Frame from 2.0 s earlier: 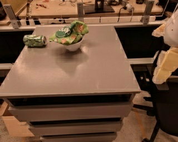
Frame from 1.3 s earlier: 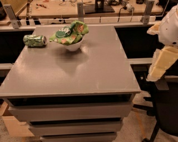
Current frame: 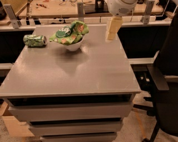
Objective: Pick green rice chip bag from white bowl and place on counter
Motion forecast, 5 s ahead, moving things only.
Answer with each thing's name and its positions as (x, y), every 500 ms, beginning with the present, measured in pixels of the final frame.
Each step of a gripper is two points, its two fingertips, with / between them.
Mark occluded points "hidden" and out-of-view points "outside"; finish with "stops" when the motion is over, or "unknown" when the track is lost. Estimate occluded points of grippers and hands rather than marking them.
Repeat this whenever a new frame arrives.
robot gripper with yellow fingers: (109, 41)/(107, 5) (102, 39)/(94, 4) (96, 36)/(82, 4) (90, 35)/(72, 4) (86, 36)/(66, 7) (83, 37)/(61, 9) (81, 39)/(59, 11) (80, 41)/(59, 14) (79, 43)/(58, 17) (79, 45)/(58, 19) (78, 46)/(58, 20)

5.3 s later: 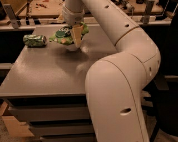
green rice chip bag: (70, 34) (70, 34) (70, 34) (73, 33) (75, 29) (81, 27) (87, 31) (93, 39) (98, 47) (99, 53) (100, 59)
robot gripper with yellow fingers: (78, 47)/(58, 21) (75, 44)/(62, 26) (73, 43)/(65, 29) (76, 41)/(68, 27) (78, 37)/(69, 24) (83, 35)/(75, 22) (88, 39)/(80, 26) (94, 46)/(86, 33) (99, 54)/(92, 40) (98, 60)/(92, 46) (98, 67)/(92, 52)

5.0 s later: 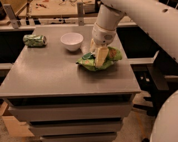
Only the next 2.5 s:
robot gripper with yellow fingers: (98, 67)/(92, 52) (97, 67)/(92, 53) (97, 67)/(91, 53) (98, 69)/(90, 51) (107, 72)/(93, 44) (125, 72)/(114, 44)

